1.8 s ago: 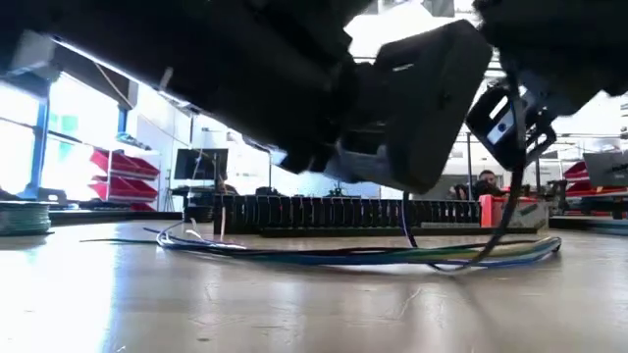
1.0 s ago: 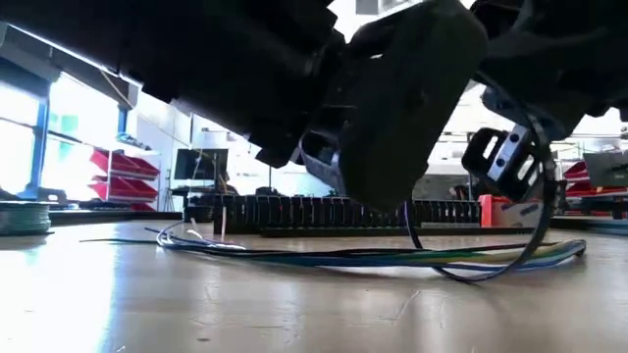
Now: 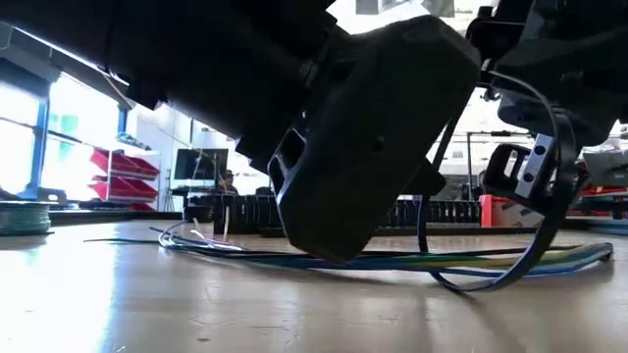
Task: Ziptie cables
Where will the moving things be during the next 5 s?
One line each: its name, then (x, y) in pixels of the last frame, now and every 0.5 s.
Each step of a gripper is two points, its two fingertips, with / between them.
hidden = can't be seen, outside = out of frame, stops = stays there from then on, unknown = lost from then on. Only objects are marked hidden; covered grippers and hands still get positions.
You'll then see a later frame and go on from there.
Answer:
multicolored cable bundle: (383, 260) (388, 261) (393, 263) stops
black zip tie: (496, 206) (456, 234) (416, 262) (400, 280) (420, 283) (432, 284) (418, 283) (367, 284) (382, 288) (382, 288) (372, 287)
left gripper: (440, 180)/(432, 186) (435, 177)/(427, 183) (431, 173)/(423, 179) (413, 177)/(404, 183) (374, 194)/(366, 198) (349, 203)/(340, 206) (337, 204)/(328, 207) (329, 199)/(322, 203) (325, 188)/(319, 194) (309, 198)/(299, 203) (282, 202)/(269, 206)
right gripper: (475, 75)/(481, 65) (501, 50)/(509, 40) (526, 26)/(537, 15) (550, 22)/(569, 17) (571, 48)/(606, 58) (558, 129)/(619, 157) (418, 226)/(550, 301) (388, 184)/(466, 244) (503, 179)/(605, 238) (392, 236)/(490, 302) (330, 270)/(412, 332)

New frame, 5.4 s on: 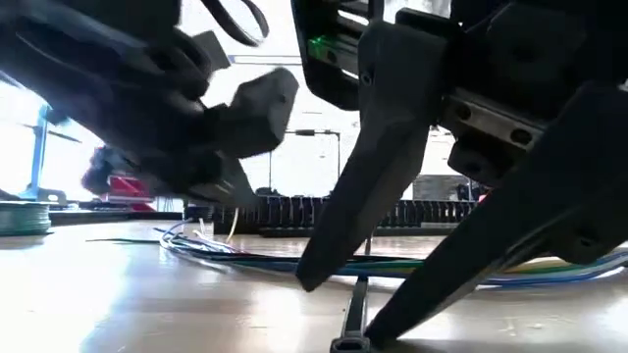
multicolored cable bundle: (395, 264) (393, 261) (390, 259) (385, 253) (377, 252) (377, 254) (382, 257) stops
black zip tie: (360, 284) (382, 273) (403, 261) (418, 205) (438, 216) (446, 217) (446, 212) (488, 212) (520, 235) (519, 279) (516, 280)
left gripper: (255, 202)/(241, 206) (257, 180)/(245, 185) (258, 159)/(249, 163) (281, 150)/(267, 155) (306, 188)/(276, 192) (332, 185)/(296, 194) (358, 153)/(323, 172) (405, 96)/(365, 125) (409, 76)/(370, 102) (415, 22)/(380, 62) (415, 32)/(377, 76)
right gripper: (305, 285)/(371, 338) (328, 258)/(374, 295) (352, 231)/(377, 251) (417, 70)/(427, 79) (494, 20)/(504, 23) (523, 0)/(533, 4) (521, 0)/(529, 10) (508, 22)/(509, 35) (516, 31)/(535, 30) (545, 38)/(586, 24) (569, 58)/(603, 59)

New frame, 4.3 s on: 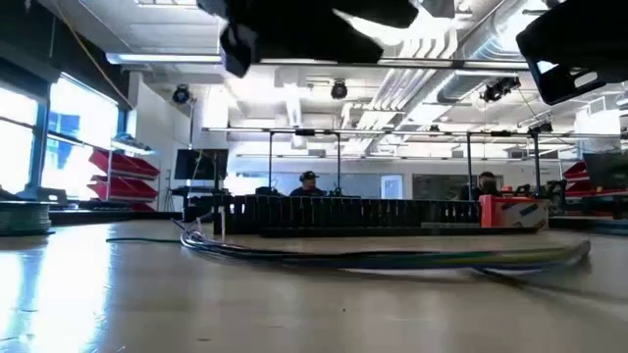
multicolored cable bundle: (382, 258) (381, 258) (381, 259) (380, 259) (374, 257) (368, 256) (360, 255) (346, 254) stops
black zip tie: (520, 278) (517, 280) (514, 281) (513, 280) (518, 276) (522, 271) (518, 234) (501, 201) (491, 195) (489, 189) (490, 186)
left gripper: (415, 18)/(381, 56) (415, 28)/(378, 70) (415, 38)/(375, 85) (414, 46)/(372, 96) (410, 48)/(368, 93) (406, 50)/(364, 90) (421, 47)/(377, 85) (476, 70)/(425, 108) (509, 89)/(452, 131) (514, 71)/(457, 118) (509, 42)/(455, 92)
right gripper: (535, 29)/(579, 10) (559, 50)/(596, 45) (584, 70)/(614, 80) (605, 98)/(626, 119) (614, 156)/(626, 173) (623, 215)/(626, 227) (566, 151)/(569, 159) (499, 60)/(506, 69) (492, 44)/(499, 54) (489, 21)/(496, 31) (487, 8)/(494, 18)

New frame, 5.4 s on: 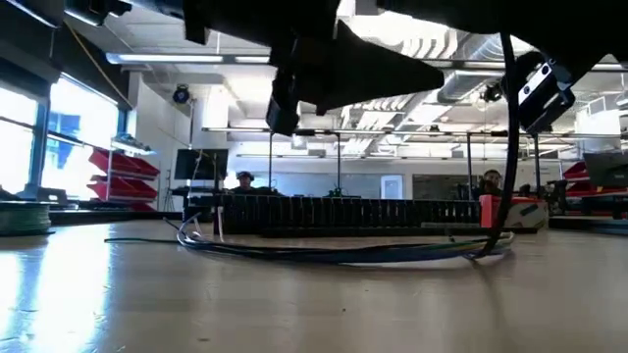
black zip tie: (494, 186) (510, 191) (510, 191) (529, 199) (549, 208) (547, 211) (545, 211) (541, 211) (536, 211) (539, 209) (523, 202)
left gripper: (498, 25)/(444, 79) (503, 23)/(446, 75) (500, 0)/(446, 45) (524, 10)/(472, 63) (549, 23)/(501, 81) (549, 23)/(503, 80) (552, 22)/(509, 77) (553, 24)/(512, 78) (553, 27)/(514, 79) (538, 25)/(496, 69) (505, 16)/(455, 52)
right gripper: (483, 0)/(490, 10) (488, 5)/(495, 15) (478, 22)/(484, 31) (491, 10)/(497, 17) (492, 4)/(498, 11) (478, 4)/(484, 14) (468, 18)/(475, 28) (467, 28)/(473, 38) (467, 36)/(474, 46) (498, 30)/(505, 40) (495, 49)/(502, 59)

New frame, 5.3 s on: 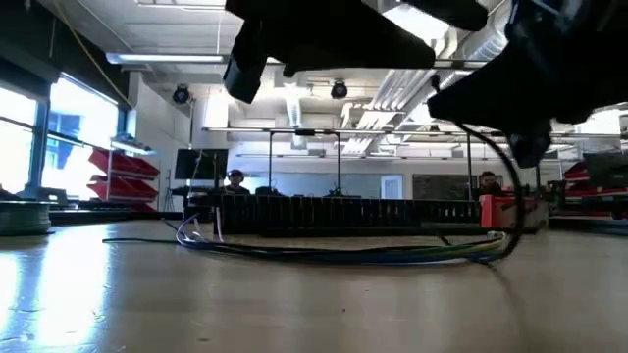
black zip tie: (491, 196) (482, 188) (483, 182) (484, 176) (477, 175) (471, 186) (473, 186) (473, 186) (471, 186) (474, 179) (479, 178)
left gripper: (486, 21)/(434, 59) (478, 64)/(437, 92) (487, 71)/(458, 92) (496, 78)/(479, 91) (503, 87)/(488, 96) (504, 102)/(491, 112) (507, 103)/(494, 112) (509, 104)/(496, 113) (504, 103)/(491, 113) (506, 84)/(493, 93) (509, 80)/(496, 89)
right gripper: (429, 101)/(436, 112) (422, 79)/(429, 90) (442, 64)/(448, 75) (461, 49)/(468, 61) (485, 48)/(496, 53) (512, 31)/(541, 7) (474, 61)/(496, 39) (471, 59)/(483, 43) (461, 51)/(468, 41) (468, 50)/(475, 40) (473, 52)/(480, 42)

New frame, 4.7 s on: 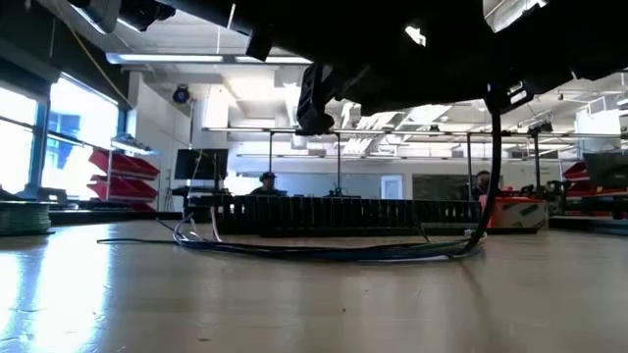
multicolored cable bundle: (329, 252) (329, 252) (329, 252) (329, 252) (329, 252) (330, 250) (333, 247) (337, 246) (341, 244) stops
black zip tie: (476, 176) (481, 178) (484, 187) (485, 205) (478, 207) (471, 191) (472, 178) (478, 171) (484, 165) stops
left gripper: (506, 76)/(494, 85) (511, 82)/(498, 91) (524, 83)/(511, 94) (543, 112)/(532, 124) (543, 118)/(531, 129) (542, 95)/(529, 106) (540, 81)/(527, 92) (537, 82)/(525, 93) (534, 83)/(523, 94) (526, 85)/(516, 97) (526, 85)/(516, 97)
right gripper: (471, 49)/(478, 39) (475, 54)/(482, 43) (465, 96)/(482, 72) (414, 217)/(433, 214) (390, 224)/(399, 230) (400, 200)/(407, 206) (413, 181)/(420, 188) (420, 169)/(427, 177) (427, 157)/(434, 166) (427, 146)/(434, 155) (426, 144)/(433, 153)

